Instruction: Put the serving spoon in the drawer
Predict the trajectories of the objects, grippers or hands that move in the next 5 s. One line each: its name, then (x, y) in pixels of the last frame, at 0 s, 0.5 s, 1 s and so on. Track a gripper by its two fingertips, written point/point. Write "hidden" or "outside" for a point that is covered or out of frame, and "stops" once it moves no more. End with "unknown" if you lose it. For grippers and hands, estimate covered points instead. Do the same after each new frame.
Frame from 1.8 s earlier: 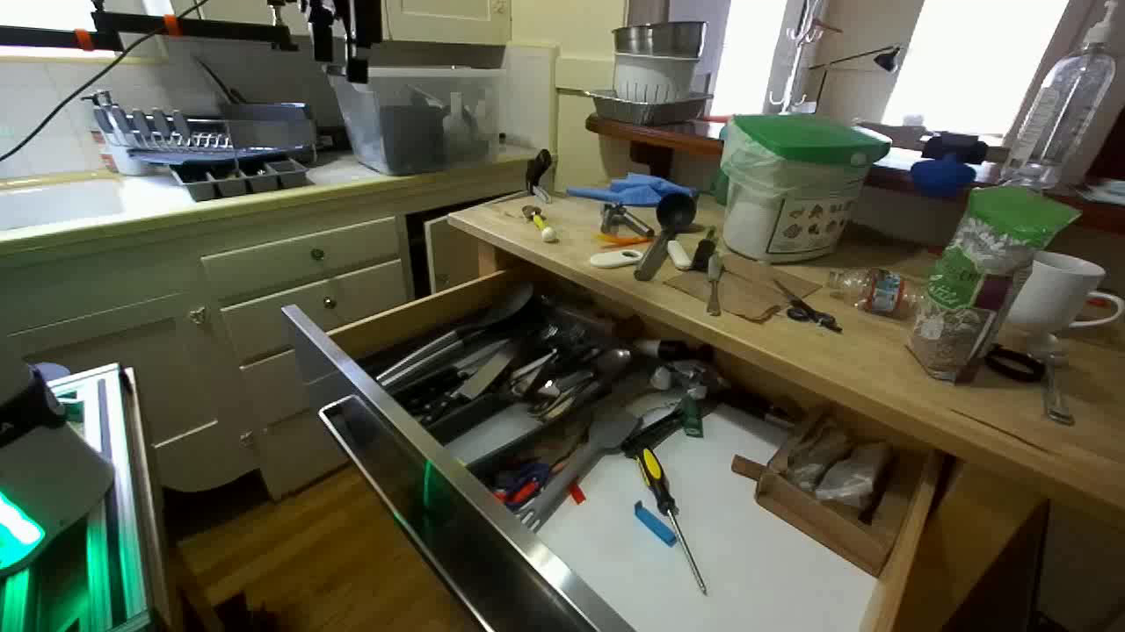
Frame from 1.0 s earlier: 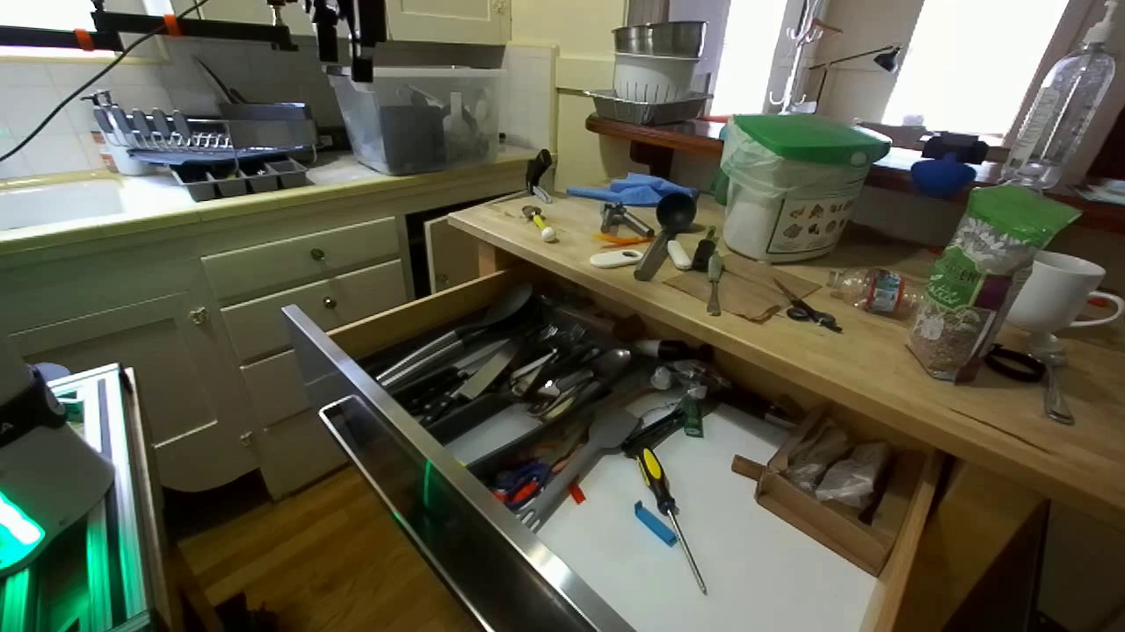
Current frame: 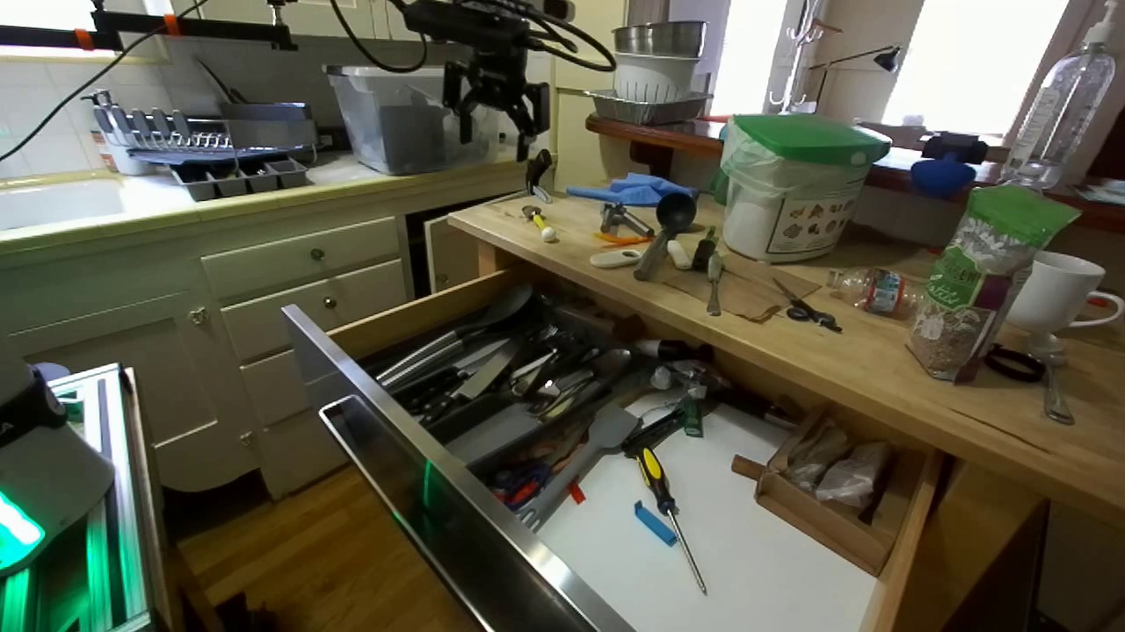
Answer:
black serving spoon with grey handle: (664, 233) (664, 233) (664, 233) (664, 233) (664, 233) (665, 234) (665, 234) (666, 235) (636, 206) (592, 162) (503, 109)
gripper: (520, 160)/(467, 144) (598, 171)/(544, 165) (636, 194)/(582, 192) (635, 194)/(582, 191) (652, 222)/(601, 218) (669, 228)/(623, 227) (667, 241)/(647, 240) (670, 246)/(649, 245) (674, 243)/(662, 242) (612, 172)/(599, 169) (503, 105)/(489, 97)

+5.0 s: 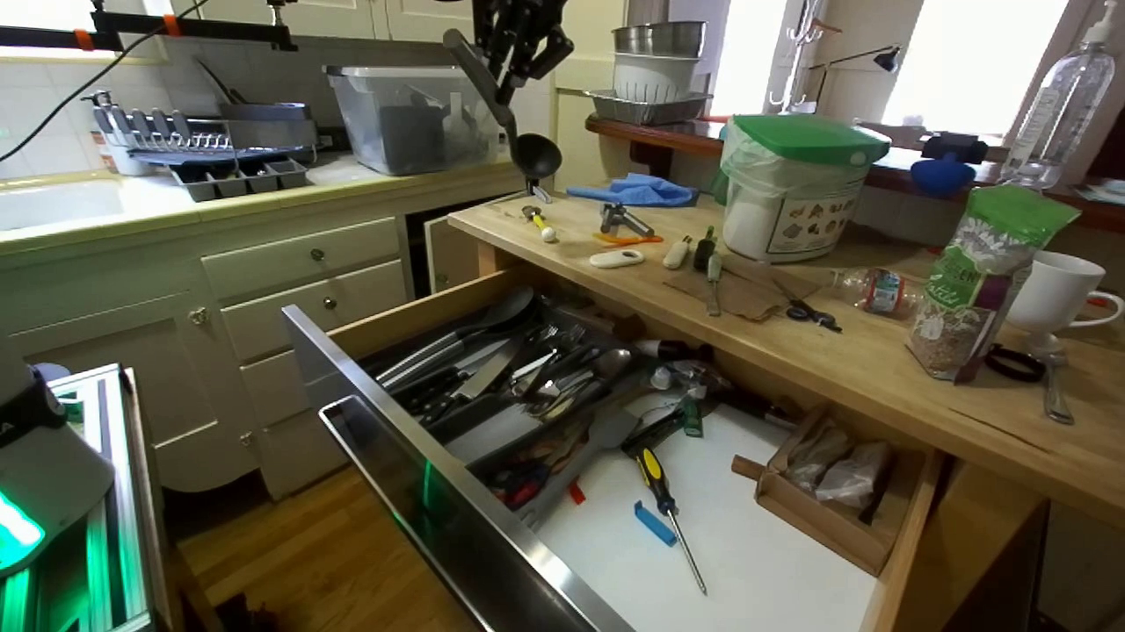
black serving spoon with grey handle: (503, 109) (465, 136) (473, 154) (412, 196) (430, 255) (443, 280) (450, 282) (468, 287) (473, 289) (468, 293) (463, 298)
gripper: (503, 105)/(489, 97) (462, 134)/(448, 123) (469, 154)/(457, 144) (404, 190)/(394, 180) (422, 260)/(410, 251) (431, 275)/(418, 267) (437, 282)/(426, 275) (459, 288)/(448, 284) (467, 294)/(455, 290) (448, 302)/(437, 298) (454, 307)/(442, 303)

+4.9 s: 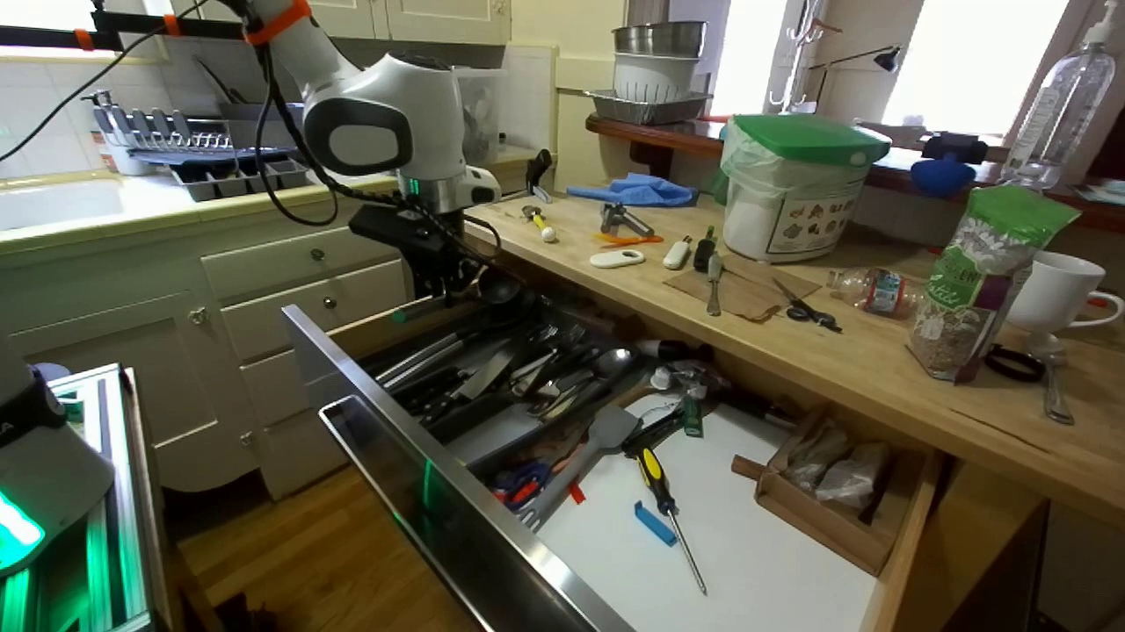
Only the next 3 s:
black serving spoon with grey handle: (462, 297) (472, 309) (471, 317) (466, 323) stops
gripper: (451, 304)/(440, 301) (459, 323)/(449, 319) (455, 330)/(445, 325) (448, 348)/(438, 343) (448, 360)/(424, 347) (436, 321)/(396, 299) (442, 223)/(397, 211)

